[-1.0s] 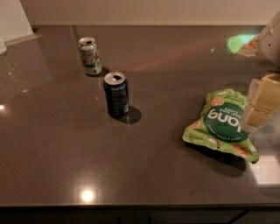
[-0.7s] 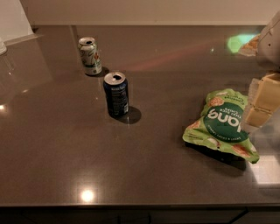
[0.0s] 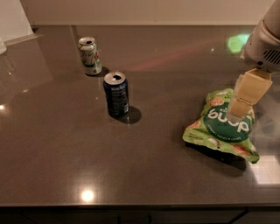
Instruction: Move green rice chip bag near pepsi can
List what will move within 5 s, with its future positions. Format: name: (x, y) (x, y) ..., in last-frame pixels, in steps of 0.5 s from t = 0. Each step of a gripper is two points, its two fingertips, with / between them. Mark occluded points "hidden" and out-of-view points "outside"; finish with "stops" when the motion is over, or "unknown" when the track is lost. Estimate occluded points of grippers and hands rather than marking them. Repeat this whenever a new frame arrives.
green rice chip bag: (224, 126) (224, 126) (224, 126) (224, 126) (224, 126) (220, 127) (218, 127) (213, 125) (213, 124) (209, 122) (210, 122)
robot gripper: (231, 119)/(242, 57) (224, 117)/(250, 69) (219, 117)/(261, 84) (212, 119)/(266, 97) (199, 123)/(255, 108) (199, 127)/(250, 112) (206, 129)/(244, 114) (211, 123)/(233, 112) (213, 120)/(228, 112) (207, 117)/(221, 109) (208, 116)/(221, 109)

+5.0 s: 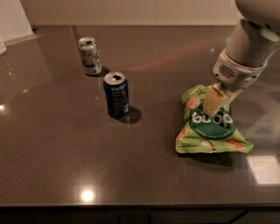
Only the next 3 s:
green rice chip bag: (210, 122) (204, 120) (197, 119) (189, 111) (181, 109) (173, 109) (166, 110)
robot gripper: (208, 116)/(221, 109) (201, 110)/(211, 104) (193, 104)/(201, 100) (183, 92)/(189, 89) (176, 89)/(182, 87) (169, 90)/(174, 87) (161, 90)/(167, 87)

